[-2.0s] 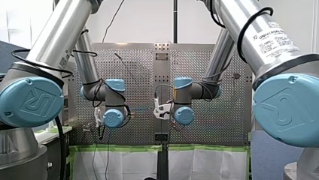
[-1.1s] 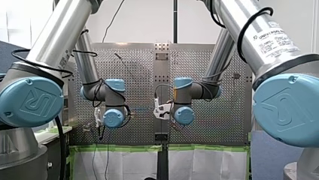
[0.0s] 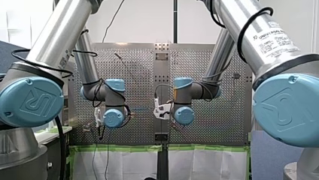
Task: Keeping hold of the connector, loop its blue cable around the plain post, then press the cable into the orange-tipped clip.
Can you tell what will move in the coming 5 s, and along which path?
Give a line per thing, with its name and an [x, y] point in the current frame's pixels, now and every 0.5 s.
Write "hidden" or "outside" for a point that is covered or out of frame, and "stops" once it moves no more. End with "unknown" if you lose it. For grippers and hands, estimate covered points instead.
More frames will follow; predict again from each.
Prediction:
blue cable with connector: [109, 144] [109, 144] [109, 144] [107, 145] [105, 147] [105, 148] [104, 140] [103, 132] [105, 123] [107, 111] [101, 98]
robot's left gripper: [125, 110] [125, 110] [125, 110] [125, 110] [120, 118] [120, 118] [115, 106] [112, 92] [113, 72] [110, 50] [106, 28]
robot's right gripper: [171, 106] [171, 106] [171, 106] [171, 106] [180, 128] [181, 131] [174, 113] [173, 90] [171, 63] [166, 55] [164, 52]

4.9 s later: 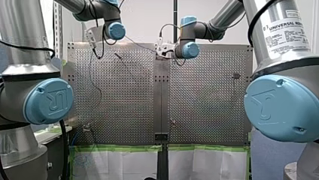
blue cable with connector: [101, 98] [101, 97] [102, 96] [99, 97] [97, 100] [97, 103] [99, 106] [100, 108] [105, 106] [109, 103] [113, 102]
robot's left gripper: [106, 31] [108, 32] [104, 38] [100, 43] [103, 51] [104, 60] [106, 65] [106, 68] [109, 74] stops
robot's right gripper: [165, 53] [163, 46] [160, 46] [158, 45] [156, 49] [157, 54] [152, 69] [152, 81] [154, 100] [159, 119] [164, 135]

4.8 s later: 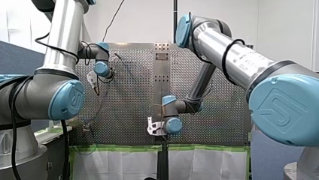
blue cable with connector: [112, 102] [115, 103] [118, 104] [121, 105] [122, 102] [123, 101] stops
robot's right gripper: [162, 130] [170, 145] [181, 162] [187, 153] [190, 140] [191, 131] [194, 136] [191, 132] stops

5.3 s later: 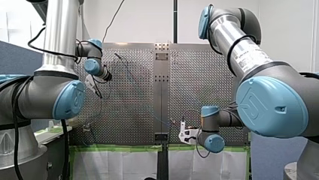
robot's left gripper: [109, 77] [110, 73] [108, 64] [102, 40] [110, 36] [118, 40] [115, 44] [115, 50] [111, 50] [107, 50] [107, 49]

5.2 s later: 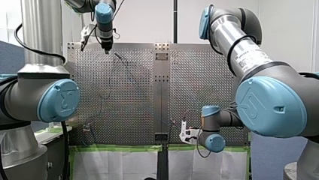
robot's left gripper: [108, 49] [118, 48] [133, 48] [142, 51] [134, 57] [134, 62] [131, 66] [130, 67] [132, 80] [134, 86] [139, 99]

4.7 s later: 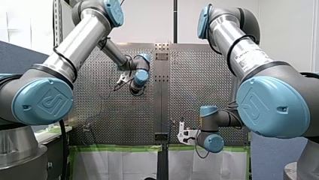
robot's left gripper: [136, 91] [140, 101] [142, 115] [146, 125] [153, 128] [157, 138] [163, 138] [165, 137] [167, 137] [166, 137] [163, 137]
robot's right gripper: [190, 133] [190, 133] [189, 133] [189, 133] [191, 134] [191, 134] [191, 133] [192, 133] [194, 133] [196, 135] [198, 134]

